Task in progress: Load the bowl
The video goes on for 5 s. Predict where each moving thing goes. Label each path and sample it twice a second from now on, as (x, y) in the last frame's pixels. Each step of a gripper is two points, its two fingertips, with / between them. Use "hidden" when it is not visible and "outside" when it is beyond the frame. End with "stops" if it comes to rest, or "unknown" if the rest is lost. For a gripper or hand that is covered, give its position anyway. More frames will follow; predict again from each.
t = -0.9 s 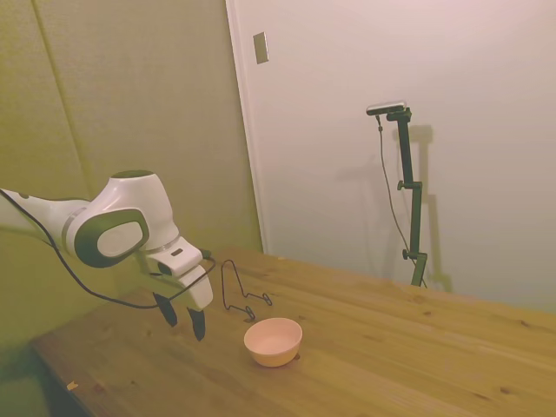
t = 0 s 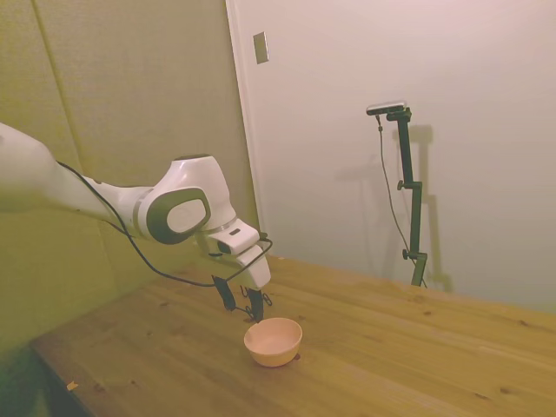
pink bowl: (273, 341) (273, 341) (273, 341) (273, 341) (272, 340) (272, 330) (264, 305) (255, 280) (248, 263) (246, 275) (243, 281)
robot gripper: (231, 311)/(258, 323) (239, 327)/(264, 339) (243, 334)/(264, 345) (247, 338)/(260, 345) (252, 338)/(256, 340) (252, 321)/(256, 323) (244, 295)/(248, 298) (235, 270)/(240, 272) (228, 251)/(232, 254) (227, 261)/(230, 264) (223, 268)/(228, 270)

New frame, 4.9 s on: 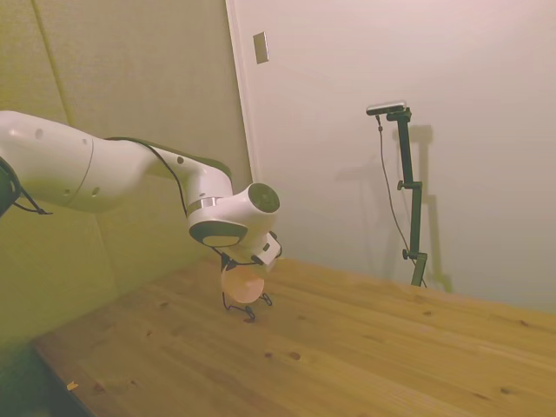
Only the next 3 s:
robot gripper: (223, 268)/(228, 270) (224, 268)/(229, 271) (225, 268)/(229, 271) (225, 269)/(229, 272) (225, 269)/(229, 273) (226, 266)/(238, 274) (227, 262)/(246, 274)

